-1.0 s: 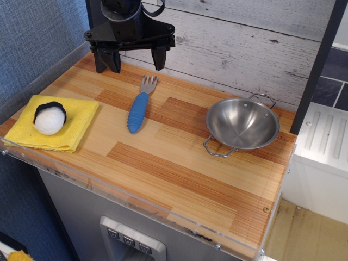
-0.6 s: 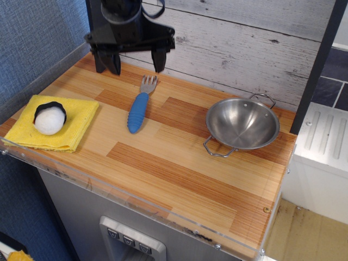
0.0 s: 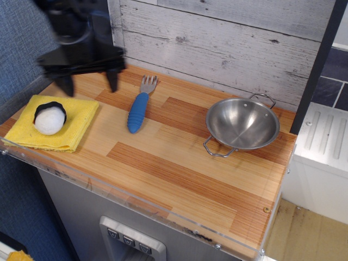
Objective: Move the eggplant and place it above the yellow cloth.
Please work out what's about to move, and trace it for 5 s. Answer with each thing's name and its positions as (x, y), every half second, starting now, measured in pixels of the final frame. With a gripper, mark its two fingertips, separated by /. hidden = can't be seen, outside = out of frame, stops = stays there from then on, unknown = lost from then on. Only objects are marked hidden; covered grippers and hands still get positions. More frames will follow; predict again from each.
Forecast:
white plush toy with black band: (50, 118) (50, 118) (51, 119) (51, 112) (51, 105) (56, 97) (75, 85) (95, 74) (103, 78) (99, 80) (97, 79)
black robot gripper: (70, 96)/(114, 91) (31, 103)/(74, 98) (19, 120)/(62, 115) (25, 114)/(63, 110) (31, 108)/(64, 105) (40, 101)/(69, 99) (61, 89)/(88, 87) (82, 77)/(107, 75) (88, 84)/(117, 81) (81, 84)/(117, 80) (76, 70)/(112, 65)

